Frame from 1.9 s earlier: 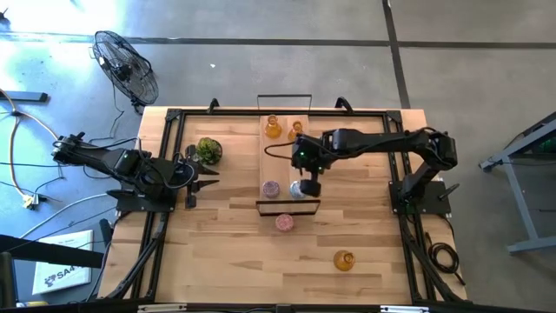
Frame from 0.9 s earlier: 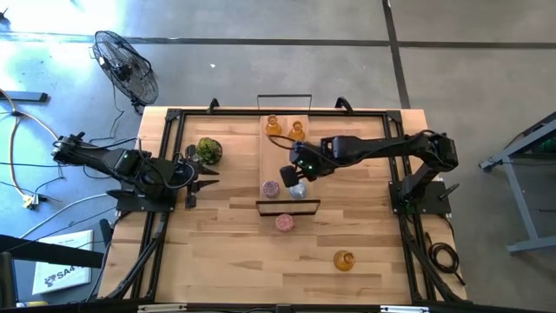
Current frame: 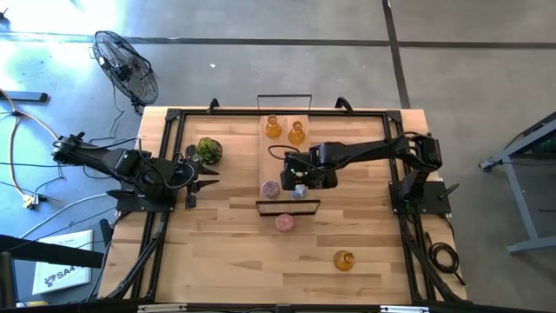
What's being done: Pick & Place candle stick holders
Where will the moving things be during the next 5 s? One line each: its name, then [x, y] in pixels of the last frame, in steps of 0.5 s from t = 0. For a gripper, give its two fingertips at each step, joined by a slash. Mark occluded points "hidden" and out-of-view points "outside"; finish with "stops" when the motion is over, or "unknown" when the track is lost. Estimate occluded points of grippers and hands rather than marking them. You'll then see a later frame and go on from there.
blue patterned candle tin: [298, 190] [298, 190] [298, 190] [298, 190] [298, 190] [298, 190] hidden hidden hidden [334, 179] [343, 176]
robot's right gripper: [291, 189]/[312, 189] [291, 189]/[312, 190] [289, 189]/[310, 191] [286, 192]/[307, 198] [288, 190]/[306, 196] [296, 189]/[303, 191] [298, 189]/[299, 190] [305, 175]/[305, 175] [302, 170]/[303, 170] [317, 162]/[317, 161] [347, 157]/[348, 156]

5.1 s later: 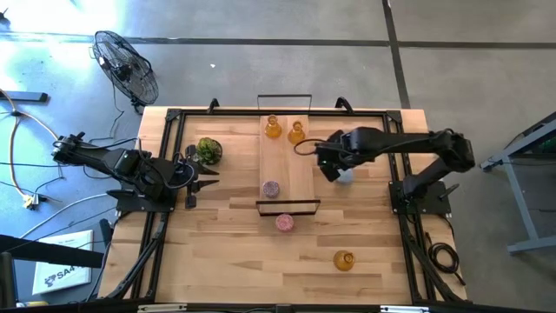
robot's right gripper: [345, 157]/[347, 156] [346, 171]/[353, 165] [343, 170]/[358, 155] [343, 174]/[358, 159] [342, 179]/[356, 165] [340, 179]/[354, 165] [340, 180]/[353, 167] [340, 183]/[352, 171] [340, 176]/[351, 165] [327, 166]/[337, 154] [307, 184]/[314, 171]

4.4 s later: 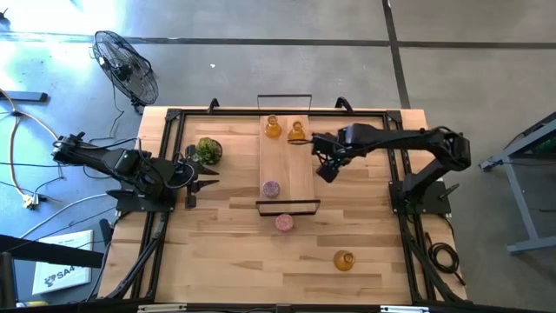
robot's right gripper: [332, 166]/[342, 153] [309, 182]/[317, 169] [299, 188]/[305, 175] [296, 192]/[301, 179] [293, 193]/[299, 178] [296, 173]/[304, 155] [317, 210]/[331, 194] [335, 249]/[354, 239] [339, 262]/[359, 258] [341, 258]/[362, 255] [341, 257]/[357, 255]

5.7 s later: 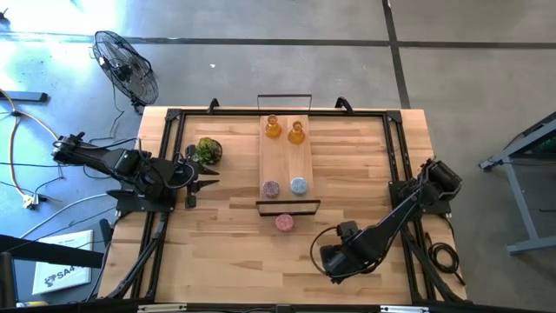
robot's right gripper: [343, 253]/[353, 251] [348, 240]/[358, 238] [338, 207]/[348, 204] [338, 183]/[347, 178] [331, 155]/[339, 149] [310, 144]/[316, 138] [301, 150]/[307, 144] [298, 150]/[305, 142] [296, 142]/[304, 131] [314, 169]/[322, 153] [310, 225]/[312, 205]

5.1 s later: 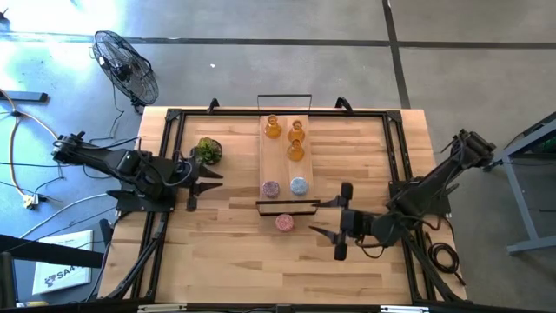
blue patterned candle tin: [299, 186] [299, 186] [299, 186] [299, 186] [299, 186] [295, 186] [292, 187] [289, 192] stops
pink patterned candle tin: [284, 223] [284, 223] [284, 223] [284, 223] [284, 223] [284, 223] [279, 223] [274, 227] stops
robot's left gripper: [223, 178]/[223, 184] [232, 195]/[230, 201] [238, 224]/[236, 229] [242, 227]/[240, 232] [252, 229]/[251, 234] [258, 240]/[257, 245] [256, 240]/[255, 245] [253, 239]/[252, 244] [251, 244]/[250, 249] stops
robot's right gripper: [309, 226]/[311, 207] [312, 233]/[313, 215] [318, 236]/[318, 220] [317, 229]/[317, 225] [308, 229]/[308, 228] [296, 230]/[296, 230] [288, 226]/[288, 226] [282, 229]/[282, 229] [290, 227]/[290, 227] [298, 237]/[298, 237] [286, 244]/[287, 244]

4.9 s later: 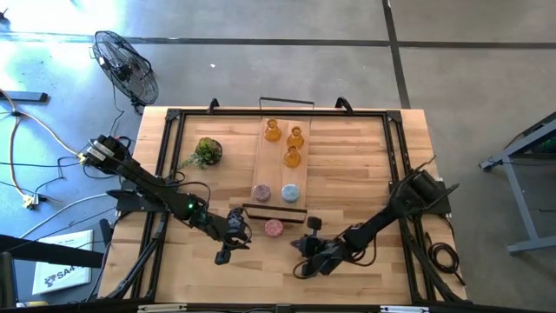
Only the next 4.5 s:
pink patterned candle tin: [274, 228] [274, 228] [274, 228] [271, 226] [268, 225] [267, 224] [267, 224] [257, 221] [253, 221] [249, 221]
robot's right gripper: [291, 243]/[291, 243] [285, 237]/[285, 237] [289, 225]/[289, 225] [282, 231]/[282, 231] [282, 230]/[282, 230] [265, 238]/[265, 238] [276, 229]/[276, 229] [266, 228]/[266, 228] [267, 220]/[267, 220] [257, 230]/[257, 230]

